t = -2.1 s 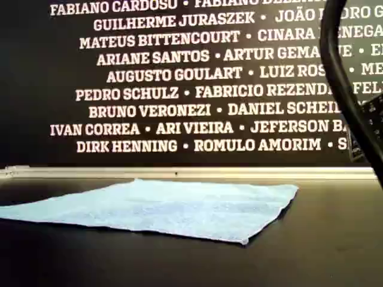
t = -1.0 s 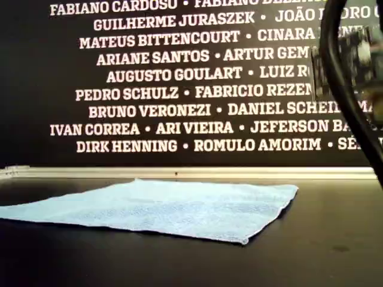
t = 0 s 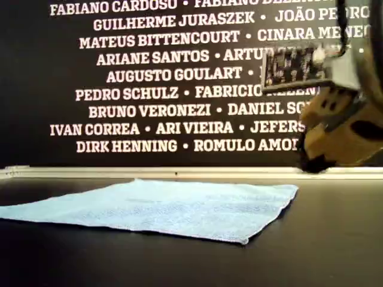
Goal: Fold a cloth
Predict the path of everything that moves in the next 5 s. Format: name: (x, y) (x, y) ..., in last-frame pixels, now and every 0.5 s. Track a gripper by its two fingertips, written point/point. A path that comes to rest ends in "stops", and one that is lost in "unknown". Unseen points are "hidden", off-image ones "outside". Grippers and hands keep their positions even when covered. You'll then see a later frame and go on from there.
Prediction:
right gripper: (301, 168)/(298, 140) (257, 166)/(255, 136) (243, 201)/(239, 178) (246, 235)/(236, 214) (247, 241)/(235, 217) (248, 238)/(238, 214) (250, 235)/(241, 212) (269, 223)/(255, 204) (244, 243)/(231, 223) (233, 239)/(222, 219) (226, 236)/(217, 217)

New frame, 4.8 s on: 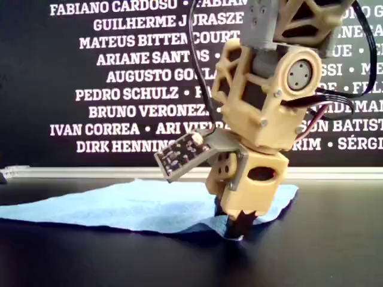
light blue cloth: (170, 207) (169, 207) (166, 207) (155, 205) (149, 201) (155, 195) (162, 190) (167, 185) (171, 182) (174, 182) (170, 194)
left gripper: (0, 214)/(6, 183) (0, 214)/(2, 196) outside outside outside outside (68, 166)/(71, 163) (70, 167)/(73, 164) (77, 169)/(80, 167) (85, 169)/(88, 167) (89, 173)/(96, 157)
right gripper: (227, 237)/(217, 217) (225, 236)/(217, 216) (223, 235)/(219, 223) (233, 224)/(231, 220) (244, 204)/(241, 201) (246, 182)/(243, 179) (248, 160)/(246, 157) (248, 155)/(246, 153) (248, 155)/(246, 152) (251, 156)/(248, 153) (254, 157)/(250, 143)

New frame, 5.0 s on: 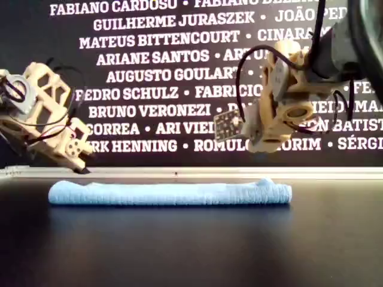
left gripper: (89, 173)/(96, 157) (75, 151)/(86, 133) outside outside outside (0, 210)/(6, 178) (13, 200)/(34, 164) (44, 203)/(61, 166) (68, 205)/(80, 172) (71, 204)/(83, 172) (73, 204)/(86, 172)
right gripper: (254, 157)/(250, 143) (249, 111)/(245, 97) outside outside (350, 173)/(344, 161) (329, 193)/(323, 178) (297, 188)/(292, 173) (286, 191)/(281, 175) (285, 199)/(279, 181) (272, 201)/(267, 184) (270, 202)/(266, 185)

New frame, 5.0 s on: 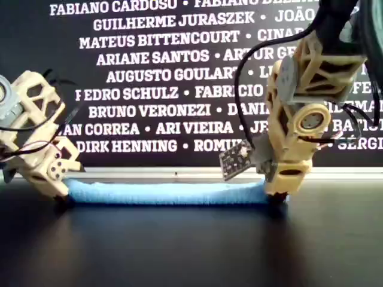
light blue cloth: (171, 193) (171, 193) (172, 194) (174, 189) (171, 190) (162, 198) (153, 202) (150, 200) (142, 216) (139, 222) (139, 222)
left gripper: (73, 204)/(86, 172) (73, 204)/(85, 178) (71, 204)/(75, 200) (60, 191)/(63, 188) (37, 193)/(41, 191) (10, 206)/(14, 204) outside (0, 208)/(2, 179) outside outside outside
right gripper: (270, 202)/(266, 185) (266, 204)/(262, 188) (266, 204)/(264, 200) (277, 189)/(275, 186) (290, 184)/(288, 180) (298, 188)/(296, 184) (291, 189)/(288, 185) (287, 183)/(281, 172) (309, 175)/(301, 161) (309, 162)/(301, 141) (307, 81)/(301, 57)

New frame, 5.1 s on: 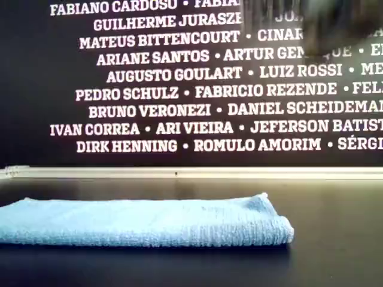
right gripper: (307, 61)/(301, 37) (304, 130)/(294, 104) (302, 200)/(287, 171) (284, 237)/(274, 210) (268, 239)/(257, 215) (264, 239)/(259, 227) (272, 237)/(269, 231) (269, 81)/(269, 50) (283, 188)/(276, 158) (282, 196)/(271, 161) (278, 237)/(262, 199)

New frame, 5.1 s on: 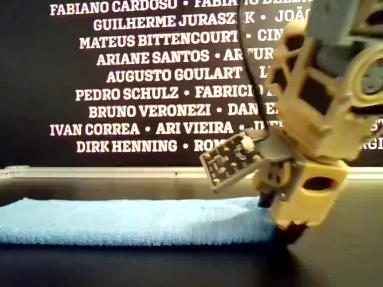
light blue cloth: (138, 221) (136, 221) (135, 219) (113, 208) (82, 208) (52, 212) (51, 216) stops
right gripper: (277, 246)/(260, 206) (271, 240)/(258, 212) (261, 213)/(259, 206) (150, 161)/(147, 157) (62, 162)/(60, 158) (0, 174)/(0, 169) (6, 166)/(4, 151) (59, 116)/(55, 98) (127, 61)/(121, 43) outside outside

